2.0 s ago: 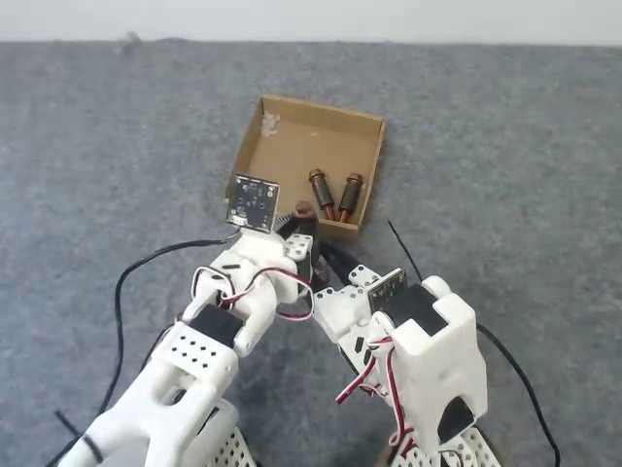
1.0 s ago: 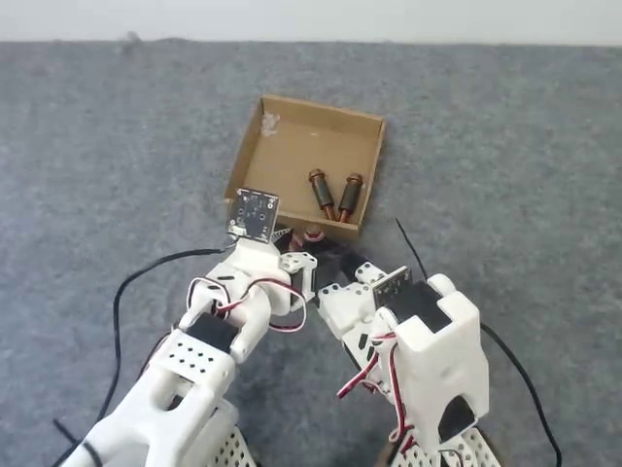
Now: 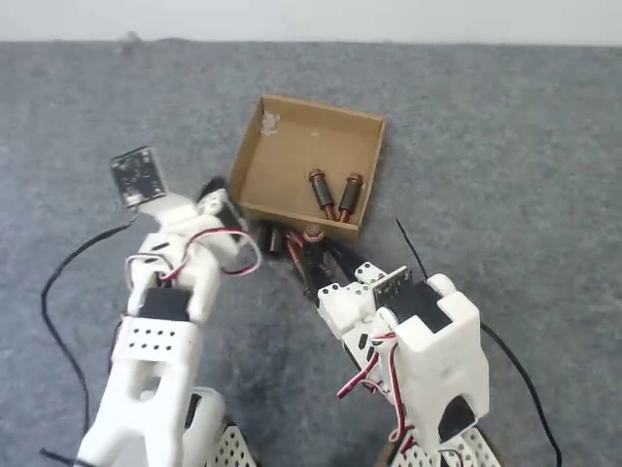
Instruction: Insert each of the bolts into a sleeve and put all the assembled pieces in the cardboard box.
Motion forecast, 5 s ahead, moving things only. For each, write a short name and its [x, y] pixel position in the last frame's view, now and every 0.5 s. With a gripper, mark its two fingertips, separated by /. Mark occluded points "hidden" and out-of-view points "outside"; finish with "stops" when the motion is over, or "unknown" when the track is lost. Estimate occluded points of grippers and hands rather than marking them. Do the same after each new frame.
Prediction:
copper bolt: [313, 240] [316, 242] [318, 244] [324, 236] [338, 193] [340, 165] [343, 170] [345, 174] hidden hidden [354, 189]
black sleeve: [313, 244] [316, 246] [318, 247] [324, 239] [338, 193] [340, 162] [342, 165] [345, 168] hidden hidden [353, 180]
left gripper: [213, 180]/[221, 179] [201, 210]/[209, 210] [190, 240]/[198, 240] [181, 265]/[189, 265] stops
right gripper: [306, 247]/[322, 240] [309, 248]/[324, 241] [311, 249]/[327, 242] [316, 241]/[333, 234] [330, 196]/[347, 192] [330, 163]/[349, 160] [333, 168]/[351, 164] [337, 172]/[354, 168] [338, 179]/[363, 174] [330, 198]/[354, 192] [297, 237]/[320, 232]

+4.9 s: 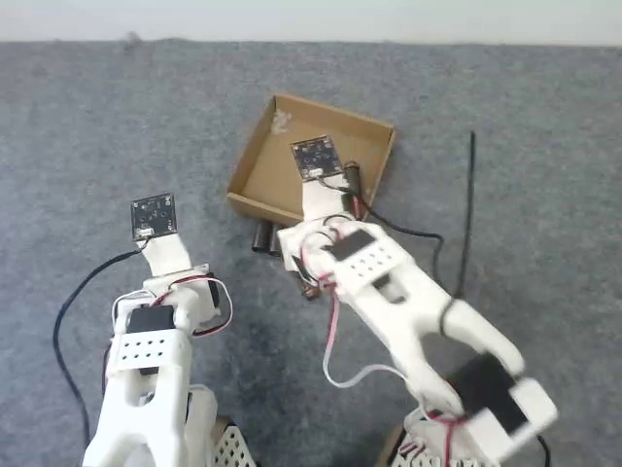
copper bolt: [302, 269] [302, 269] [302, 269] [302, 269] [304, 272] [308, 280] [312, 289] [312, 289] [312, 289] [312, 289] hidden
black sleeve: [278, 239] hidden hidden hidden hidden hidden [372, 277] hidden hidden hidden hidden
left gripper: [181, 265]/[189, 265] [181, 265]/[189, 265] [181, 265]/[189, 265] [181, 265]/[189, 265] [181, 264]/[189, 264] [181, 264]/[189, 264] [181, 263]/[189, 263] [194, 264]/[202, 264] [254, 274]/[261, 277] [277, 293]/[280, 303] [289, 284]/[290, 303]
right gripper: [302, 237]/[326, 232] [276, 236]/[298, 232] [268, 237]/[290, 232] [267, 238]/[287, 233] [283, 245]/[301, 239] [323, 261]/[341, 255] [363, 276]/[381, 270] [411, 284]/[428, 280] [453, 289]/[470, 289] stops

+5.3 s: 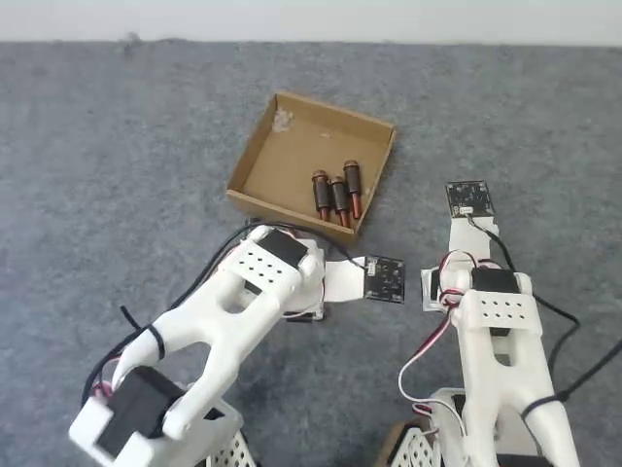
left gripper: [294, 275]/[294, 299] [296, 273]/[296, 298] [299, 271]/[298, 297] [305, 275]/[303, 298] [315, 276]/[312, 293] [320, 277]/[319, 291] [325, 277]/[326, 290] [329, 277]/[329, 290] [331, 269]/[330, 281] [328, 267]/[328, 278] [322, 259]/[323, 269]
right gripper: [451, 292]/[468, 291] [470, 293]/[487, 294] [485, 294]/[502, 297] [485, 294]/[502, 297] [485, 294]/[502, 297] [485, 294]/[502, 297] [485, 293]/[503, 296] [486, 292]/[503, 295] stops

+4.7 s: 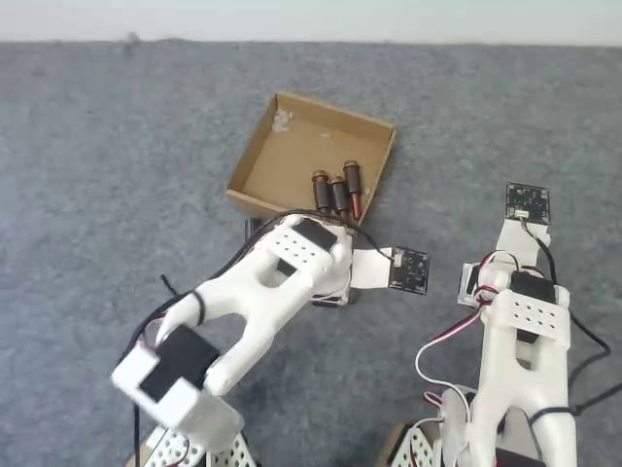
copper bolt: hidden hidden hidden hidden hidden hidden hidden hidden hidden [246, 156] [268, 160]
black sleeve: hidden hidden hidden hidden hidden hidden [293, 216] [303, 227] [311, 237] stops
left gripper: [327, 269]/[326, 280] [319, 252]/[321, 262] [311, 236]/[317, 243] [296, 221]/[305, 226] [256, 212]/[266, 215] [217, 203]/[227, 204] [189, 194]/[200, 194] [212, 187]/[223, 187] [232, 175]/[242, 175] [239, 152]/[250, 151] [260, 156]/[270, 156]
right gripper: [486, 292]/[503, 295] [480, 287]/[498, 291] [475, 281]/[492, 286] [458, 273]/[474, 278] [396, 254]/[412, 254] [334, 234]/[349, 229] [287, 220]/[302, 212] [296, 232]/[312, 223] [303, 242]/[320, 233] stops

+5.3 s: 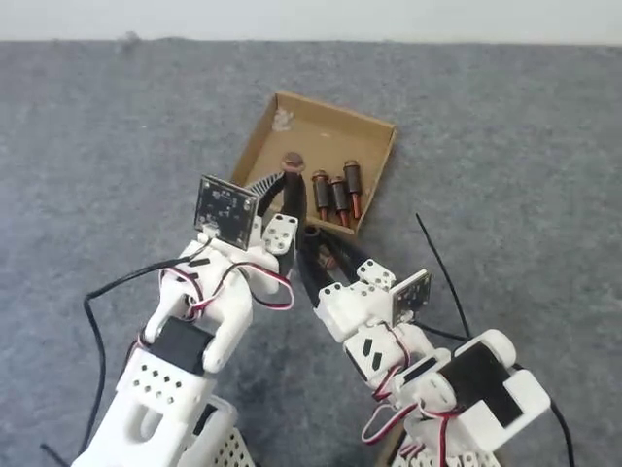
copper bolt: [294, 174] [295, 183] [311, 183] [317, 191] [318, 186] [311, 185] [310, 187] [317, 190] [316, 188] [321, 190] [324, 202]
left gripper: [286, 172]/[295, 173] [290, 182]/[300, 183] [304, 181]/[317, 182] [309, 190]/[320, 191] [310, 183]/[320, 184] [304, 183]/[315, 184] [303, 184]/[314, 186] [309, 187]/[320, 189] [308, 186]/[319, 187] [313, 187]/[324, 189] [317, 200]/[328, 201]
right gripper: [302, 242]/[320, 233] [302, 242]/[320, 233] [302, 242]/[320, 233] [303, 243]/[321, 234] [303, 243]/[321, 234] [303, 243]/[321, 234] [303, 243]/[321, 234] [305, 242]/[322, 234] [305, 242]/[323, 233] [312, 240]/[329, 232] [319, 238]/[336, 229]

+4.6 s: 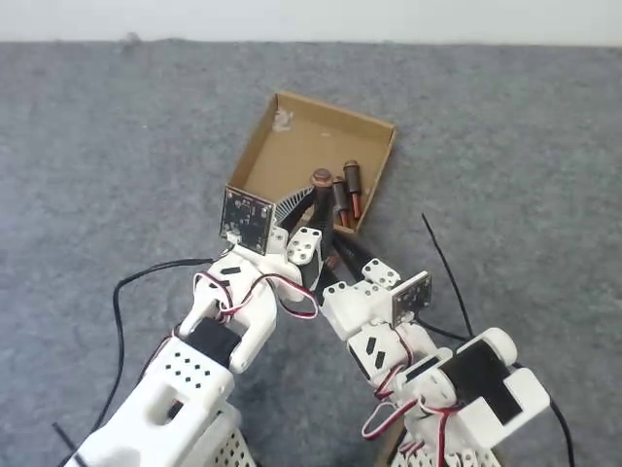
copper bolt: [323, 191] [325, 204] [328, 219] [332, 228] [334, 228] [337, 228] [337, 228] [336, 233] [336, 222] [341, 165] [330, 173]
black sleeve: hidden hidden hidden [331, 233] [334, 232] [336, 232] [336, 232] [335, 237] [336, 224] [341, 166] hidden
left gripper: [315, 188]/[326, 190] [318, 203]/[328, 204] [315, 209]/[330, 220] [280, 204]/[304, 225] [219, 193]/[234, 203] [157, 182]/[165, 182] [151, 220]/[158, 219] [171, 264]/[179, 263] [175, 272]/[183, 272] stops
right gripper: [314, 239]/[330, 232] [321, 237]/[337, 229] [322, 237]/[339, 229] [325, 236]/[344, 228] [327, 235]/[346, 226] [328, 233]/[348, 225] [328, 233]/[348, 225] [328, 239]/[347, 232] [328, 225]/[348, 219] [331, 167]/[351, 162] [323, 175]/[340, 168]

